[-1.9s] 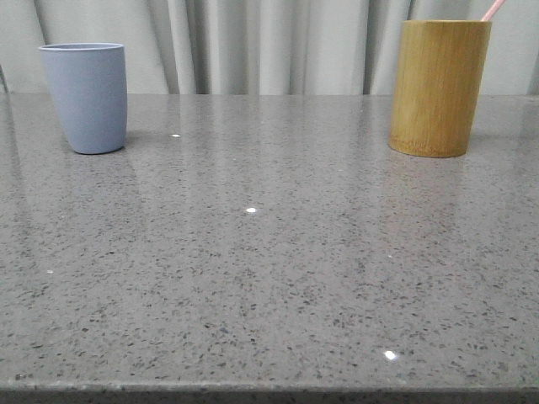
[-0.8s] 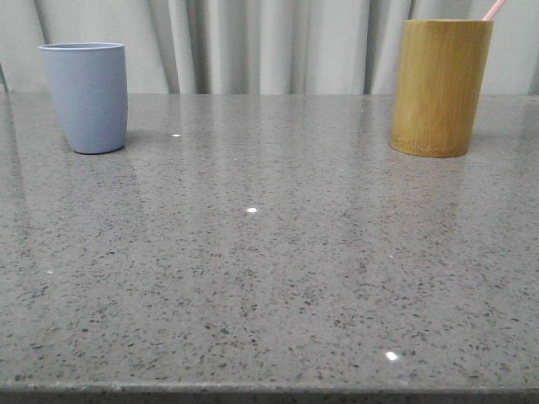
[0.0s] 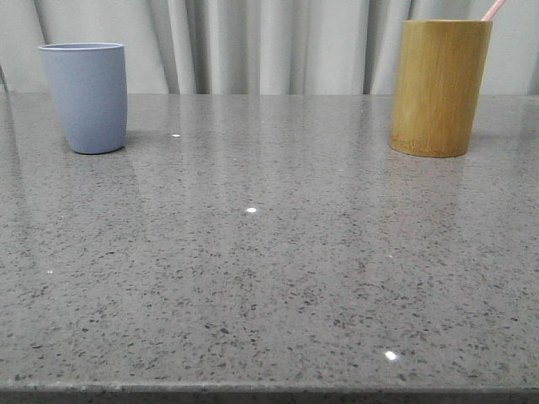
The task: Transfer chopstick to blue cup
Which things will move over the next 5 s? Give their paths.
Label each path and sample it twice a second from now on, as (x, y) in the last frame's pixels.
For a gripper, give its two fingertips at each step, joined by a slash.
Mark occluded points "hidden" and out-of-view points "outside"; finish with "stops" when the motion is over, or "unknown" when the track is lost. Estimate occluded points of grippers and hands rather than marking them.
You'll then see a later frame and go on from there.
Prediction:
blue cup: (88, 98) (88, 98) (88, 98) (88, 98) (118, 81) (148, 65) (179, 49) (291, 74) (294, 104) (297, 112) (297, 113)
black gripper: outside outside outside outside outside outside (130, 19)/(139, 15) (245, 44)/(255, 41) (250, 71)/(260, 70) (244, 82)/(273, 79) (232, 54)/(282, 49)

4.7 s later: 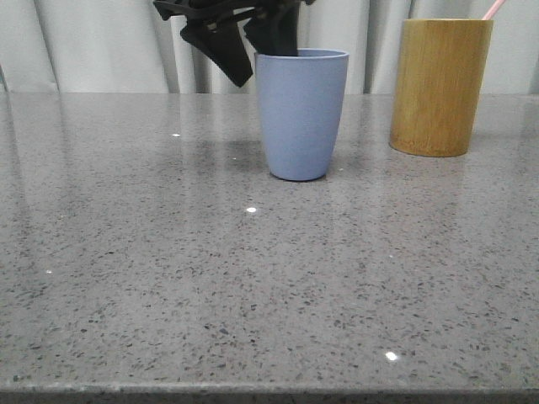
black gripper: (241, 86)/(282, 81) (227, 32)/(282, 29) outside outside outside outside outside outside outside outside outside

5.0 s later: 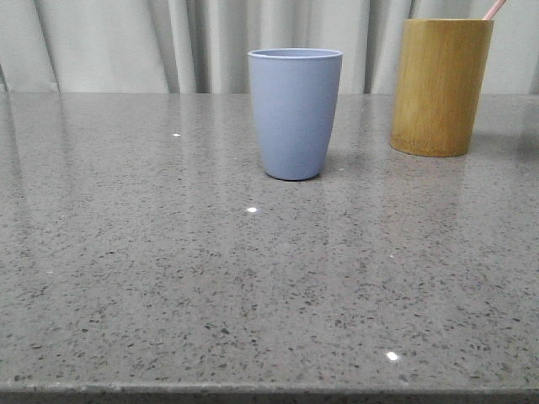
pink chopstick: (467, 50) (467, 50) (470, 37) (468, 8) hidden hidden (339, 25) (333, 49) (330, 60) stops

